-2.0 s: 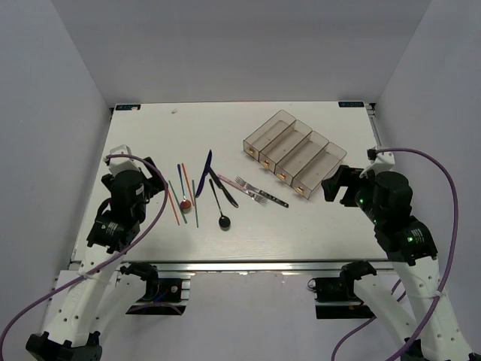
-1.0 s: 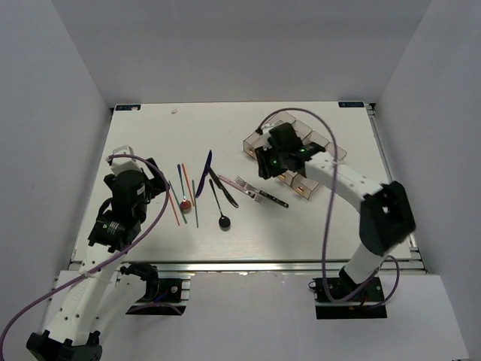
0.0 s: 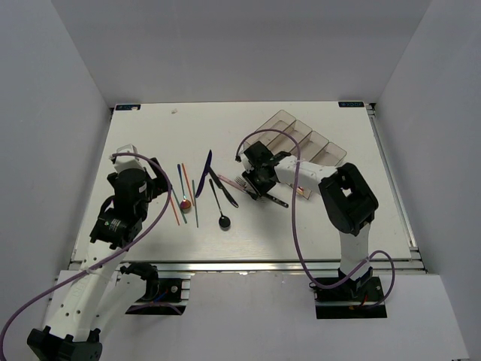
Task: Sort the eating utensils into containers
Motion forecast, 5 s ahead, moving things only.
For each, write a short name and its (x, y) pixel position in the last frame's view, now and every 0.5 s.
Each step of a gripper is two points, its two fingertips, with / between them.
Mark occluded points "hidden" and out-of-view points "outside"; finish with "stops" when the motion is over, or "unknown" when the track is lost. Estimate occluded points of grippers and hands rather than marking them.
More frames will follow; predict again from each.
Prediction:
black-handled fork: (262, 193) (261, 193) (258, 177) (309, 163) (320, 165) (315, 170) stops
pink-handled fork: (242, 190) (241, 191) (241, 191) (241, 191) (241, 191) (241, 191) (241, 191) (241, 191) (241, 191) (241, 189) (292, 154)
robot's left gripper: (138, 182)/(164, 173) (138, 182)/(164, 173) (138, 182)/(164, 173) (138, 182)/(164, 173) (138, 182)/(164, 173) (158, 179)/(182, 170) (216, 177)/(237, 165) (228, 190)/(242, 178) (234, 189)/(240, 184) (235, 190)/(235, 190) (289, 147)/(290, 147)
robot's right gripper: (258, 194)/(263, 191) (258, 192)/(259, 191) (256, 175)/(258, 174) (318, 150)/(320, 152) (325, 160)/(326, 161) (318, 146)/(334, 161) (319, 149)/(339, 160) (315, 156)/(337, 165) (315, 155)/(337, 164) (314, 155)/(336, 164) (336, 149)/(360, 159)

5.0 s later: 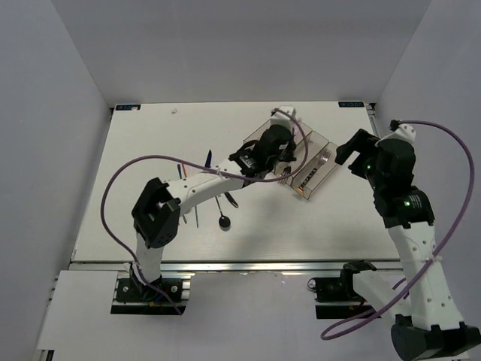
pink-handled fork: (291, 154) (323, 154) (317, 167) stops
black knife: (223, 187) (223, 187) (223, 187) (223, 187) (223, 187) (222, 187) (231, 193) (247, 171) (287, 146) (301, 152) (305, 162)
robot's left gripper: (295, 144)/(295, 144) (327, 153)/(328, 154) (317, 151)/(333, 162) (255, 112)/(283, 110) (127, 182)/(153, 167) (143, 191)/(170, 184) stops
robot's right gripper: (339, 148)/(363, 159) (348, 152)/(374, 161) (346, 156)/(372, 163) (311, 148)/(331, 150) (217, 177)/(234, 170) (220, 195)/(230, 189) (224, 190)/(225, 189) (240, 200)/(242, 199) (273, 150)/(275, 150) (298, 147)/(300, 148) (298, 153)/(305, 160)

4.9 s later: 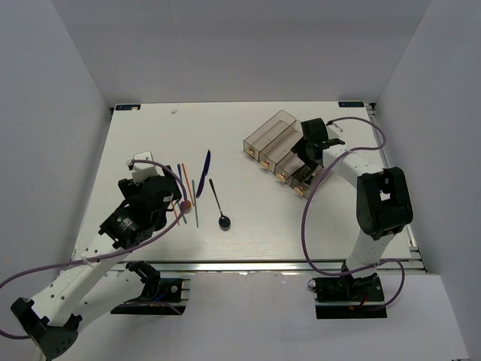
blue knife: (204, 174) (204, 174) (204, 174) (204, 174) (204, 174) (204, 174) (203, 175) (221, 168) (265, 148) (303, 142) (303, 154)
robot's left gripper: (141, 189)/(169, 181) (180, 159)/(205, 154) (193, 166)/(209, 165) (197, 177)/(207, 176) (198, 179)/(207, 179) (198, 181)/(205, 181) (201, 182)/(203, 182) (208, 176)/(211, 176) (260, 157)/(263, 157) (297, 150)/(299, 151) (295, 155)/(303, 158)
robot's right gripper: (296, 152)/(307, 161) (290, 132)/(309, 143) (289, 163)/(310, 167) (284, 170)/(305, 172) (280, 171)/(301, 173) (274, 171)/(296, 171) (272, 170)/(293, 171) (276, 167)/(298, 168) (310, 153)/(335, 160) (322, 157)/(349, 163) (323, 159)/(350, 164)

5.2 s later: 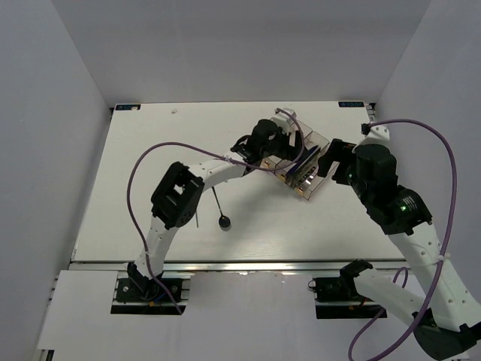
black spoon: (219, 205) (219, 205) (219, 205) (234, 186) (263, 155) (290, 140) (288, 146) (284, 151) stops
robot's left gripper: (290, 144)/(308, 151) (161, 145)/(184, 130) (116, 195)/(140, 177) (123, 192)/(147, 177) (132, 188)/(157, 176) (135, 187)/(160, 175) (137, 187)/(162, 176) (159, 182)/(178, 174) (175, 187)/(185, 184) (180, 191)/(184, 189) (180, 190)/(180, 190)
robot's right gripper: (320, 159)/(347, 164) (255, 172)/(278, 169) (210, 200)/(220, 196) (220, 204)/(220, 204) (271, 140)/(271, 140) (294, 137)/(294, 137) (287, 133)/(294, 142) (277, 115)/(295, 127) (279, 148)/(298, 154) stops

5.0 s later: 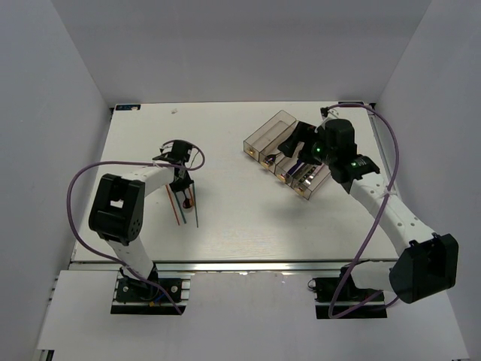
iridescent spoon: (183, 187) (207, 162) (273, 117) (289, 121) (286, 136) (281, 150) stops
robot's left gripper: (182, 189)/(182, 189) (191, 152)/(191, 152) (273, 118)/(273, 118) (290, 121)/(290, 121) (286, 133)/(288, 134) (251, 119)/(274, 120) (124, 186)/(146, 167) (114, 196)/(137, 178) (120, 193)/(145, 177) stops
robot's right gripper: (279, 146)/(299, 152) (286, 144)/(306, 149) (305, 153)/(326, 158) (304, 167)/(325, 171) (306, 167)/(327, 171) (303, 164)/(324, 167) (219, 180)/(232, 177) (193, 201)/(201, 199) (194, 183)/(200, 182) (195, 186)/(201, 184) (196, 187)/(202, 186)

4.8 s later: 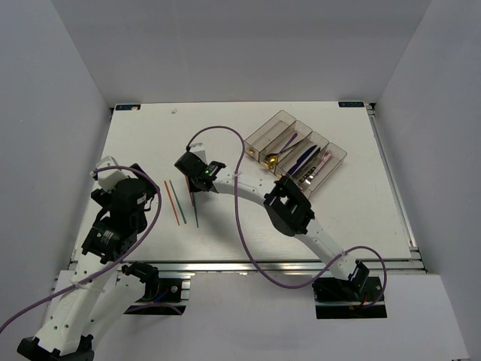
green chopstick: (195, 204) (195, 204) (195, 204) (195, 204) (195, 205) (197, 205) (236, 166) (257, 143) (269, 135) stops
robot's left gripper: (120, 193)/(145, 177) (122, 191)/(146, 176) (122, 191)/(147, 176) (122, 191)/(147, 176) (123, 191)/(148, 176) (123, 191)/(148, 176) (125, 191)/(150, 177) (130, 190)/(155, 177) (139, 189)/(165, 178) (156, 189)/(180, 179) (180, 177)/(193, 173)
robot's right gripper: (194, 186)/(201, 185) (194, 188)/(199, 187) (192, 189)/(198, 188) (191, 190)/(196, 189) (190, 192)/(195, 191) (194, 192)/(194, 192) (236, 157)/(236, 157) (272, 114)/(272, 114) (280, 128)/(280, 129) (273, 105)/(285, 116) (269, 131)/(285, 137)

